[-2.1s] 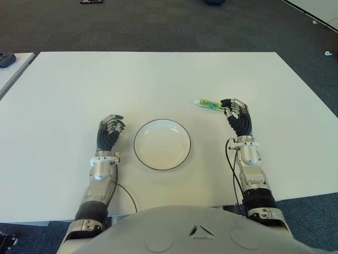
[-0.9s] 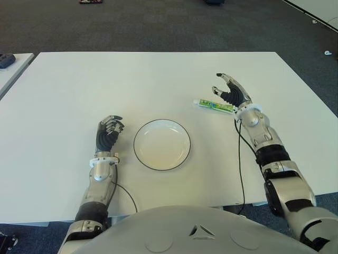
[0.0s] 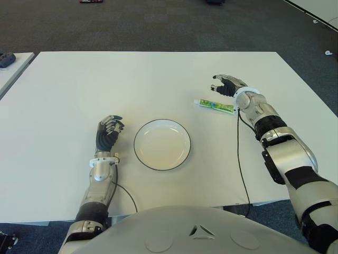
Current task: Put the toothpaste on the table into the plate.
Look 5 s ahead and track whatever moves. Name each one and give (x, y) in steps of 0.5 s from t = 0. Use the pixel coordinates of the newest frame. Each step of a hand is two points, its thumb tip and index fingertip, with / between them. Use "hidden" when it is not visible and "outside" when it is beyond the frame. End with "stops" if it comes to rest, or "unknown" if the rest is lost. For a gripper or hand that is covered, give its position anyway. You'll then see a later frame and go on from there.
left robot hand: (118, 124)/(122, 118) (118, 125)/(122, 118) (117, 126)/(121, 119) (117, 127)/(121, 121) (117, 129)/(121, 122) (116, 130)/(120, 124) stops
right robot hand: (211, 87)/(213, 77) (212, 93)/(213, 84) (212, 102)/(213, 92) (212, 110)/(212, 100) (210, 112)/(209, 101) (206, 113)/(205, 101) (202, 113)/(200, 99) (199, 113)/(197, 98) (201, 110)/(198, 101) stops

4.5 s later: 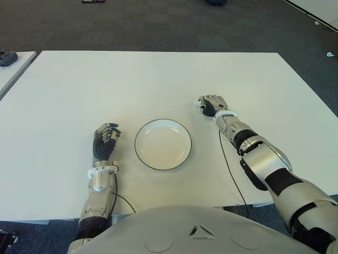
green toothpaste tube: (217, 107) (217, 108) (217, 105) (215, 95) (205, 81) (189, 86) (174, 110) (168, 130) (166, 140) (164, 143) (160, 147)
right robot hand: (201, 109)/(199, 101) (201, 109)/(199, 101) (201, 105)/(200, 96) (199, 93)/(198, 83) (191, 80)/(188, 67) (175, 88)/(168, 74) (161, 116)/(150, 105) (157, 139)/(144, 130) (157, 151)/(144, 143) (156, 155)/(141, 142) (155, 160)/(137, 138)

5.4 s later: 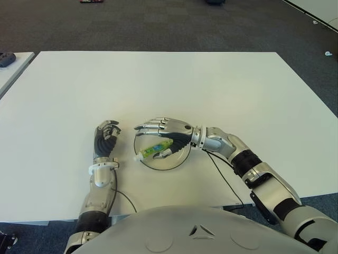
left robot hand: (115, 129)/(119, 123) (115, 129)/(118, 123) (115, 129)/(118, 122) (115, 128)/(119, 122) (116, 127)/(120, 121) (117, 126)/(121, 120) (118, 124)/(121, 119) (118, 122)/(121, 116) stops
right robot hand: (153, 157)/(136, 134) (155, 150)/(136, 128) (157, 128)/(145, 94) (182, 117)/(172, 95) (207, 105)/(199, 95) (216, 105)/(210, 99) (215, 111)/(210, 106) (213, 117)/(209, 112) (211, 120)/(207, 115) stops

